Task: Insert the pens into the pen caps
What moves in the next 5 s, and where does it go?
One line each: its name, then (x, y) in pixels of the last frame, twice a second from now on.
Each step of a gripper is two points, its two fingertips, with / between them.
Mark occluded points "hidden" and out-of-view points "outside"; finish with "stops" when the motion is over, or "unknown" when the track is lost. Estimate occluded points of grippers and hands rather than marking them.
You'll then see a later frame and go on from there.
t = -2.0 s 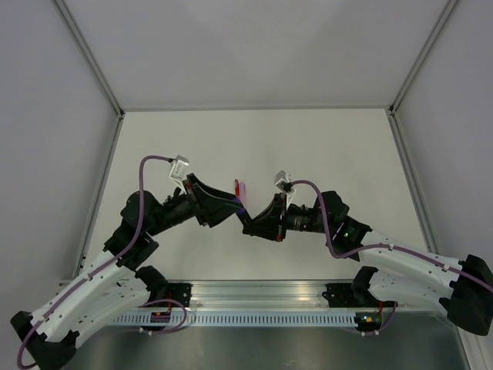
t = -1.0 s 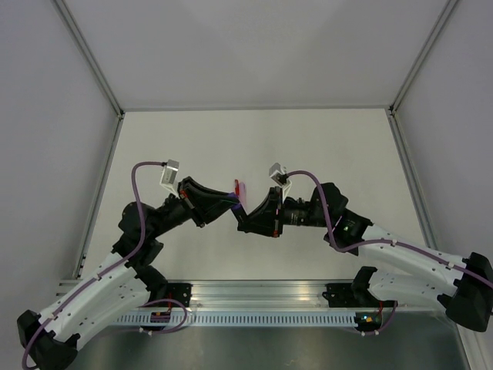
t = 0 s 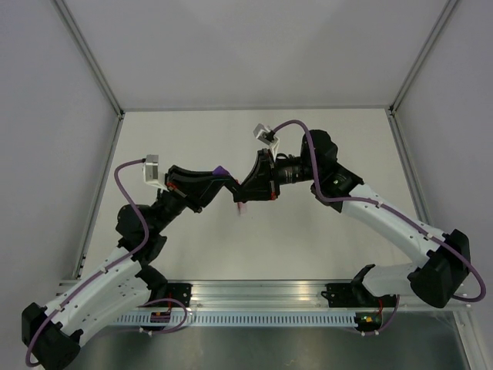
purple pen cap: (222, 173) (221, 176) (223, 179) (228, 181) (230, 185) (229, 187) (228, 189) stops
black highlighter with purple end: (233, 187) (228, 194) (227, 198) (231, 200) (233, 206) (233, 209) stops
robot's left gripper: (232, 175)/(232, 176) (233, 170)/(234, 171) (236, 186)/(241, 197) (232, 187)/(240, 200) (233, 180)/(241, 193) (233, 180)/(241, 192) (230, 181)/(238, 194) (235, 184)/(240, 191) (233, 182)/(240, 192) (236, 185)/(237, 187) (237, 190)/(237, 190)
robot's right gripper: (234, 194)/(234, 194) (230, 196)/(230, 195) (225, 205)/(225, 204) (229, 206)/(229, 205) (230, 213)/(230, 212) (231, 216)/(231, 215) (231, 217)/(231, 216) stops

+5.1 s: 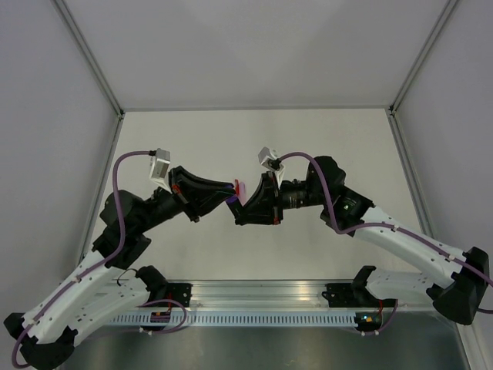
purple pen cap: (230, 191) (230, 179) (227, 168) (221, 161) (217, 155) (214, 150) (213, 153) (227, 167) (232, 181) (228, 185) (226, 186)
black highlighter with purple end: (236, 209) (236, 195) (236, 186) (232, 177) (228, 171) (226, 165) (227, 164) (233, 182) (232, 197) (229, 200) (227, 201)
robot's left gripper: (236, 189)/(236, 189) (236, 175)/(236, 176) (235, 167)/(236, 167) (231, 159)/(231, 159) (227, 153)/(228, 154) (224, 149)/(225, 149) (221, 148)/(221, 149) (250, 160)/(250, 161) (235, 177)/(235, 177) (227, 185)/(227, 185) (227, 186)/(231, 185)
robot's right gripper: (236, 216)/(236, 215) (236, 202)/(236, 201) (236, 193)/(236, 192) (232, 183)/(232, 183) (230, 178)/(229, 177) (227, 173)/(226, 172) (228, 163)/(228, 163) (239, 184)/(241, 176) (259, 185)/(269, 176) (265, 190)/(275, 182) (265, 190)/(275, 181)

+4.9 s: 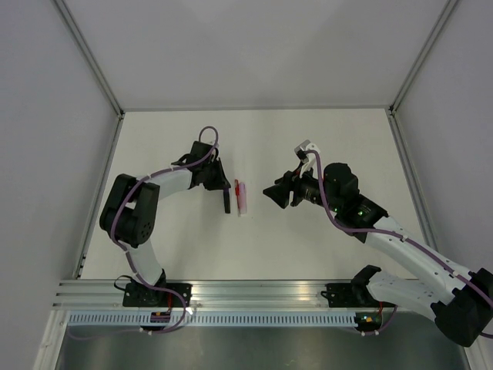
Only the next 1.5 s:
robot's left gripper: (228, 187)/(229, 187) (218, 183)/(235, 178) (226, 180)/(244, 183) (217, 185)/(235, 191)
robot's right gripper: (265, 190)/(275, 181) (264, 190)/(277, 180) (266, 182)/(287, 174) (275, 176)/(299, 173)

